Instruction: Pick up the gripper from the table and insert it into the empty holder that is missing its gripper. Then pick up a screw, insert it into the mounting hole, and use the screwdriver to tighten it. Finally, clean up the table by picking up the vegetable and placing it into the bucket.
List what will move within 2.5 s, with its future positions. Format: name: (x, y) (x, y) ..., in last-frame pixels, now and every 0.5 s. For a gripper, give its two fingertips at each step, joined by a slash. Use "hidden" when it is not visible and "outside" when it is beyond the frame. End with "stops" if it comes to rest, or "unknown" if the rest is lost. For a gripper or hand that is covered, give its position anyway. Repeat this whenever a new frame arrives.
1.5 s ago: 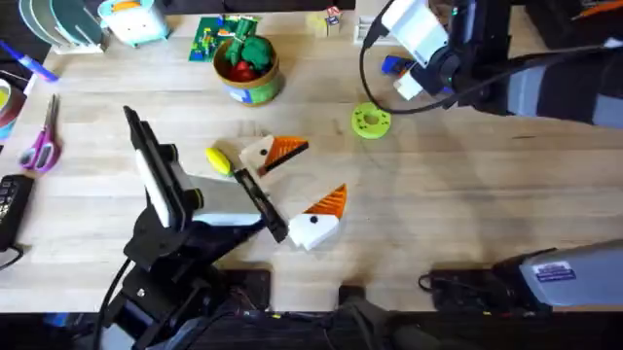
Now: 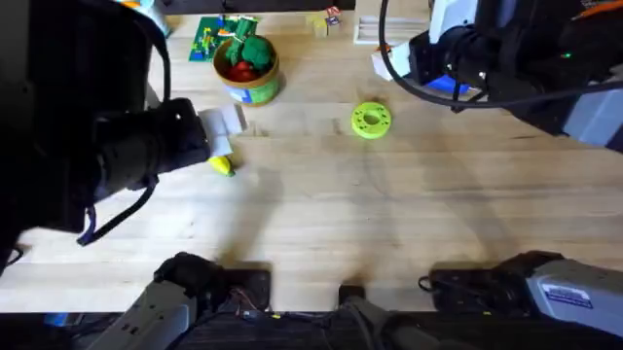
yellow toy corn: (220, 161) (220, 161) (220, 161) (219, 143) (216, 98) (213, 52)
left gripper: (237, 130)/(197, 158) (234, 138)/(194, 165) (232, 146)/(197, 169) (231, 133)/(205, 148) (226, 85)/(203, 99) (221, 38)/(201, 49)

